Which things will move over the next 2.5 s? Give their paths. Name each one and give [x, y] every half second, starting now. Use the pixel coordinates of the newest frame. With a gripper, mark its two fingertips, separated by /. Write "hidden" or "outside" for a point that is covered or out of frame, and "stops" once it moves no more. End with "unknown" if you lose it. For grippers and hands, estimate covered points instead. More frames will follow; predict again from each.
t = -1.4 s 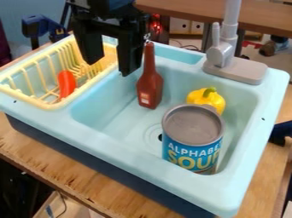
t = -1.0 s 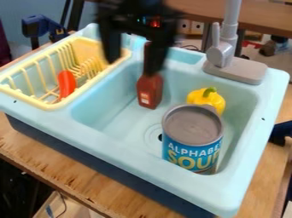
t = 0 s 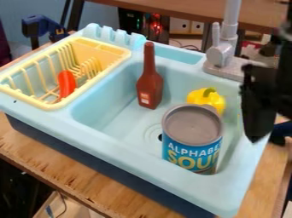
alphabet soup can: [192, 143] [192, 143] [192, 143] [185, 139] [162, 127] [142, 119]
black robot gripper: [257, 139]/[290, 165] [259, 162]/[290, 194] [239, 162]/[290, 198] [223, 156]/[271, 187] [194, 147]/[236, 171] [172, 134]/[208, 155]

